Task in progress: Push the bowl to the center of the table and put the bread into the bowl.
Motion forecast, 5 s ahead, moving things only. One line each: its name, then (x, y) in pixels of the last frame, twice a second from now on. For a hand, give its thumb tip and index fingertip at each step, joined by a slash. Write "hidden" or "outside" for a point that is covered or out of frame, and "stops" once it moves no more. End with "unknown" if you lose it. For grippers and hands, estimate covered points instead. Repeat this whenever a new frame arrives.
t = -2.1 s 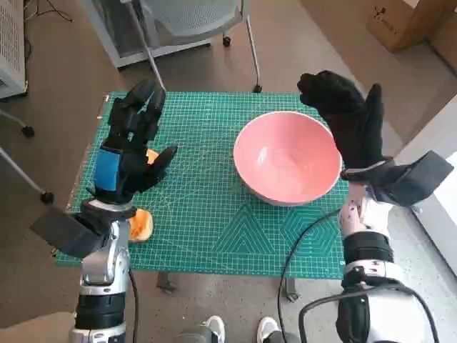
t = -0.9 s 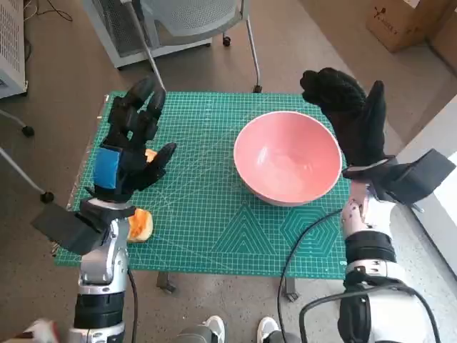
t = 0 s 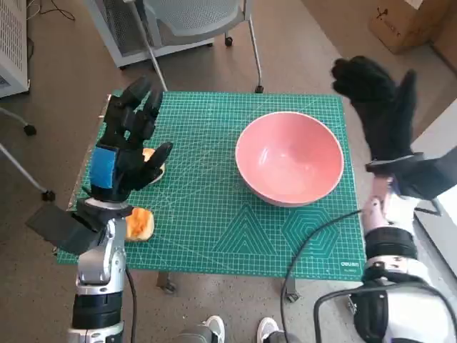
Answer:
pink bowl: (288, 159) (288, 159) (288, 159) (274, 163) (261, 169) (248, 175) (240, 179) (235, 180) stops
left robot hand: (170, 144)/(159, 91) (169, 144)/(157, 91) (169, 144)/(157, 91) (164, 145)/(152, 92) (158, 148)/(146, 96) (152, 154)/(139, 102) (147, 157)/(134, 105) (144, 158)/(130, 107) (131, 170)/(110, 108) (116, 185)/(86, 109) (117, 230)/(98, 141)
right robot hand: (412, 71)/(337, 62) (430, 71)/(368, 66) (400, 81)/(351, 87) (368, 97)/(324, 106) (343, 104)/(301, 114) (323, 105)/(282, 116) (319, 96)/(276, 106) (326, 78)/(279, 87) (348, 65)/(287, 67) (374, 53)/(296, 46) (380, 54)/(301, 45)

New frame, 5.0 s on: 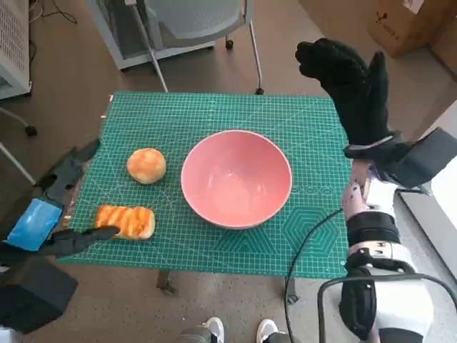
long striped bread: (122, 224) (122, 224) (122, 224) (122, 224) (122, 224) (122, 224) (122, 224) (122, 224) (121, 224) (116, 216) (119, 197)
left robot hand: (117, 230)/(98, 141) (119, 257)/(128, 171) (120, 256)/(132, 179) (122, 251)/(128, 183) (125, 246)/(126, 185) (128, 243)/(133, 194) (130, 241)/(141, 204) (129, 240)/(141, 208) (127, 240)/(138, 206) (122, 234)/(133, 197) (125, 219)/(137, 174)
right robot hand: (380, 54)/(301, 45) (370, 54)/(295, 47) (367, 55)/(292, 48) (367, 55)/(292, 49) (366, 55)/(291, 50) (367, 56)/(292, 52) (368, 58)/(293, 54) (367, 59)/(293, 55) (367, 60)/(292, 56) (364, 62)/(290, 59) (363, 65)/(290, 61)

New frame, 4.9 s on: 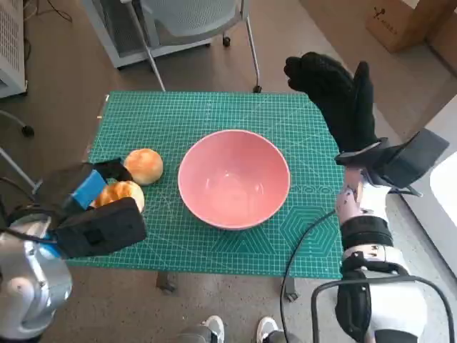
pink bowl: (234, 180) (234, 180) (234, 180) (233, 179) (228, 175) (228, 173) stops
long striped bread: (112, 202) (147, 179) (182, 157) (209, 151) (211, 153) (215, 159) (222, 169) (225, 172) stops
left robot hand: (118, 223)/(130, 178) (152, 201)/(167, 157) (186, 179)/(203, 136) (212, 170)/(231, 131) (214, 172)/(231, 135) (217, 173)/(237, 131) (221, 175)/(247, 119) (198, 178)/(221, 113) (157, 183)/(172, 108) (116, 187)/(123, 104) (123, 190)/(127, 119)
right robot hand: (363, 64)/(289, 60) (363, 68)/(291, 64) (363, 73)/(293, 68) (369, 77)/(298, 69) (372, 81)/(302, 73) (372, 82)/(303, 74) (371, 81)/(303, 74) (370, 82)/(302, 75) (368, 83)/(301, 77) (367, 85)/(300, 79) (365, 81)/(297, 77)

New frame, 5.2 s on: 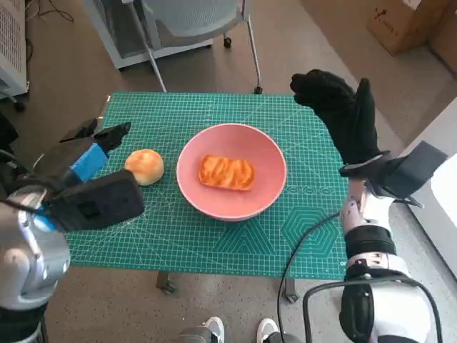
round bread bun: (144, 166) (144, 166) (144, 166) (144, 166) (144, 166) (144, 166) (145, 165) (145, 164) (142, 152) (148, 130) (183, 122)
left robot hand: (125, 191)/(129, 125) (125, 185)/(131, 121) (136, 176)/(145, 117) (142, 177)/(155, 124) (142, 184)/(157, 135) (142, 191)/(156, 146) (145, 186)/(159, 149) (145, 182)/(160, 151) (142, 171)/(157, 140) (145, 150)/(164, 116) (174, 141)/(201, 105)
right robot hand: (364, 80)/(296, 76) (368, 79)/(297, 75) (372, 77)/(301, 74) (376, 76)/(305, 72) (380, 75)/(309, 71) (382, 74)/(311, 70) (383, 74)/(312, 70) (385, 75)/(313, 70) (386, 74)/(314, 69) (385, 73)/(312, 67) (379, 73)/(307, 68)

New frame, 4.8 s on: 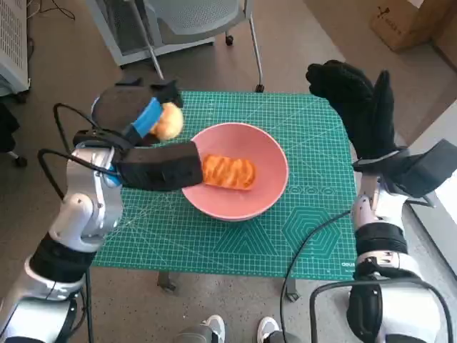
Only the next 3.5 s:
round bread bun: (163, 121) (214, 123) (224, 139) (231, 144) (238, 163) (241, 171) stops
left robot hand: (156, 141)/(179, 104) (202, 142)/(234, 105) (212, 156)/(243, 126) (224, 169)/(252, 127) (218, 171)/(238, 107) (189, 157)/(182, 72) (138, 141)/(113, 61) (115, 136)/(93, 64)
right robot hand: (385, 72)/(311, 66) (371, 74)/(300, 69) (374, 74)/(302, 68) (376, 73)/(305, 66) (374, 73)/(303, 66) (366, 70)/(296, 63) (361, 64)/(289, 55) (348, 58)/(275, 47)

